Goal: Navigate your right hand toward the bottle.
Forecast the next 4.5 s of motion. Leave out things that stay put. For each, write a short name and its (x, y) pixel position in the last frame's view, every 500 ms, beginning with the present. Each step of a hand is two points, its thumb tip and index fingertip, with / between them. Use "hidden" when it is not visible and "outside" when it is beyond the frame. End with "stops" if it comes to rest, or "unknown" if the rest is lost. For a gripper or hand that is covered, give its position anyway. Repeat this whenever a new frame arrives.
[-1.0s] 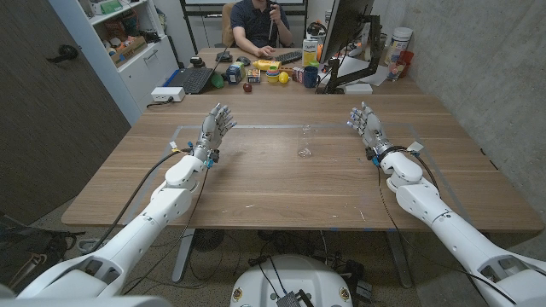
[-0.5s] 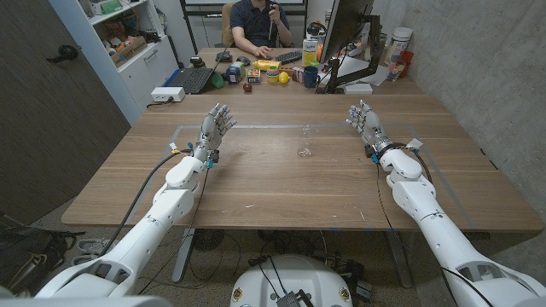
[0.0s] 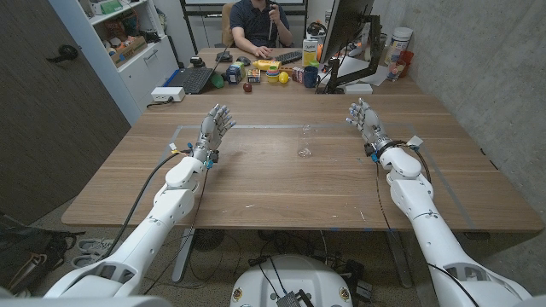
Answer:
right robot hand: (365, 105)/(360, 98) (357, 94)/(354, 87) (350, 82)/(348, 77) (335, 75)/(337, 66) (316, 79)/(322, 62) (298, 91)/(305, 65) (288, 103)/(293, 75) (288, 117)/(290, 93) (288, 130)/(287, 111) (288, 138)/(286, 122)

